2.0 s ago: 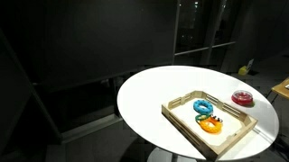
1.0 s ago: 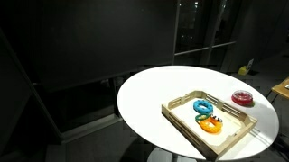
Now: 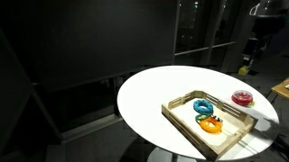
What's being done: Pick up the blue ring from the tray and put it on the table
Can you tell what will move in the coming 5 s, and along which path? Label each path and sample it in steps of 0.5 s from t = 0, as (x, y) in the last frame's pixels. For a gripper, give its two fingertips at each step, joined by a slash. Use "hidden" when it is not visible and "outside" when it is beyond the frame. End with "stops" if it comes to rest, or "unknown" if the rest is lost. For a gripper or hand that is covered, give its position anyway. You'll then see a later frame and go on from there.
gripper: (257, 61)/(247, 66) (257, 68)/(246, 73) (257, 68)/(246, 74) (253, 70)/(243, 75) (243, 74)/(232, 78) (232, 81)/(223, 87) (224, 88)/(215, 94) (219, 94)/(210, 100) (216, 99)/(207, 106) (217, 99)/(207, 106) (213, 102)/(204, 110)

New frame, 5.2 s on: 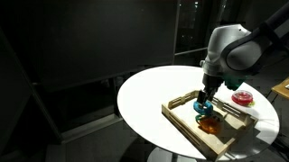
blue ring: (203, 107) (203, 107) (203, 107) (202, 107) (200, 105) (200, 100) (202, 98) (202, 104) stops
gripper: (210, 101)/(201, 109) (205, 101)/(197, 109) (203, 104)/(195, 111) (199, 108)/(196, 111) (198, 107)/(195, 109) (198, 102)/(194, 104) (202, 92)/(199, 94) (208, 86)/(204, 88) (210, 86)/(204, 88) (207, 88)/(197, 93) (206, 98)/(197, 103)

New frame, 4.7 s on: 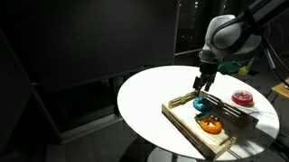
gripper: (206, 92)/(197, 96) (205, 100)/(196, 106) (204, 100)/(195, 106) (205, 102)/(196, 108) (204, 105)/(198, 110) (201, 106)/(199, 108) (202, 106)/(199, 108) (206, 103)/(197, 109) (206, 104)/(198, 111) (204, 109)/(200, 112) (203, 109)/(200, 111)

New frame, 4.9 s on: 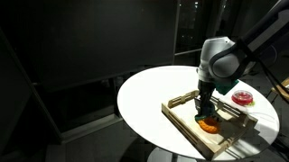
blue ring: (205, 107) (203, 101) (202, 95) (207, 87) (214, 83) (219, 85) (219, 91) (219, 96) stops
gripper: (203, 109)/(200, 111) (202, 105)/(198, 107) (200, 97)/(197, 99) (203, 89)/(200, 91) (212, 84)/(208, 86) (216, 88)/(212, 89) (216, 93)/(212, 95) (219, 94)/(212, 96) (220, 88)/(209, 92) (220, 83)/(209, 87) (227, 79)/(216, 83)

